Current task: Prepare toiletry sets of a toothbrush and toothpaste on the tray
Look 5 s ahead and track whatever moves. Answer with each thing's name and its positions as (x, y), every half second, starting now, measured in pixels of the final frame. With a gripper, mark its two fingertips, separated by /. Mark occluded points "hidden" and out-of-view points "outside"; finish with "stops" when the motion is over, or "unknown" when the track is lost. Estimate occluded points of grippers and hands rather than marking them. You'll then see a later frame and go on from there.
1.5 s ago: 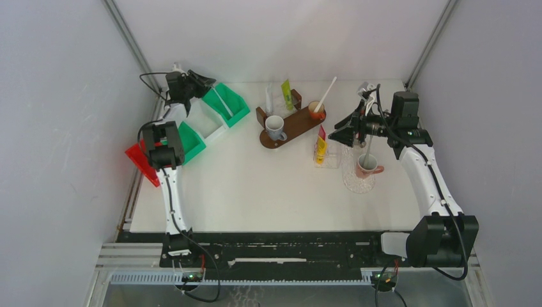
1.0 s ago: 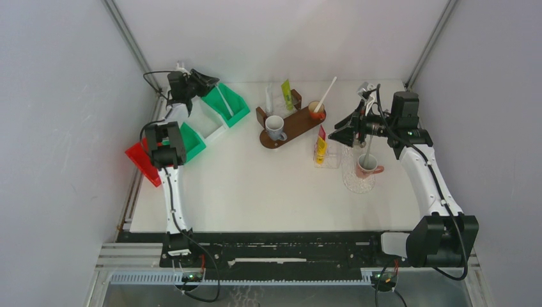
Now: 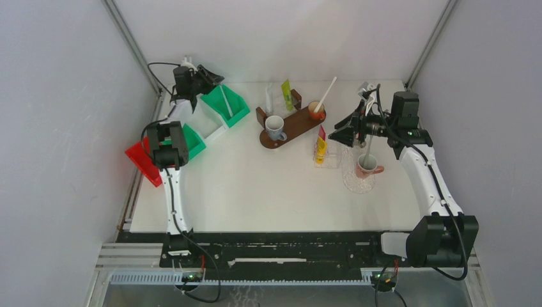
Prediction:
pale blue toothbrush: (226, 100) (226, 100) (226, 101) (226, 101) (225, 102) (224, 103) (222, 100) (248, 91) (280, 106) (306, 124) (315, 128)
robot's left gripper: (220, 82)/(224, 78) (214, 81)/(217, 79) (216, 90)/(222, 87) (220, 95)/(224, 93) (223, 100)/(226, 98) (225, 98)/(225, 98) (220, 87)/(220, 87) (245, 78)/(245, 78) (293, 101)/(293, 101) (313, 119)/(313, 119) (322, 124)/(322, 124)
robot's right gripper: (330, 135)/(335, 126) (330, 135)/(336, 126) (329, 135)/(335, 126) (329, 135)/(335, 126) (329, 135)/(334, 126) (329, 135)/(334, 126) (329, 135)/(334, 126) (327, 139)/(331, 128) (321, 149)/(323, 135) (317, 157)/(318, 142) (313, 156)/(313, 144)

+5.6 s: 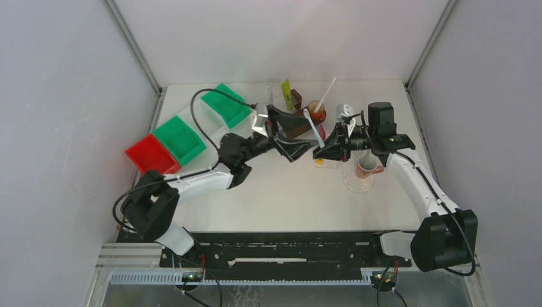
pale blue toothbrush: (314, 128) (312, 135) (306, 139) (305, 139) (302, 138) (289, 127) (276, 115) (264, 107) (265, 103) (265, 106) (268, 114)
robot's left gripper: (310, 119)/(317, 139) (307, 130)/(304, 151) (315, 139)/(315, 150) (314, 142)/(314, 146) (309, 140)/(309, 141) (307, 138)/(307, 138) (285, 116)/(285, 116) (263, 101)/(263, 101) (266, 100)/(266, 100) (267, 105)/(267, 105) (266, 109)/(270, 109)
robot's right gripper: (312, 154)/(312, 154) (310, 160)/(310, 160) (307, 164)/(307, 164) (306, 164)/(306, 164) (306, 164)/(306, 164) (306, 167)/(305, 161) (309, 167)/(309, 151) (310, 165)/(311, 149) stops

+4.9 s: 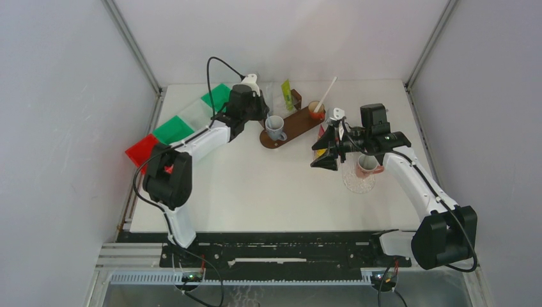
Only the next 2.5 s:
robot's left gripper: (267, 109)/(269, 109) (260, 107)/(270, 107) (236, 95)/(258, 98) (220, 101)/(242, 104) (196, 100)/(219, 110) (194, 108)/(218, 118)
robot's right gripper: (311, 163)/(312, 148) (312, 162)/(314, 147) (316, 160)/(320, 141) (369, 110)/(388, 96) (386, 97)/(404, 92) (388, 96)/(408, 91)

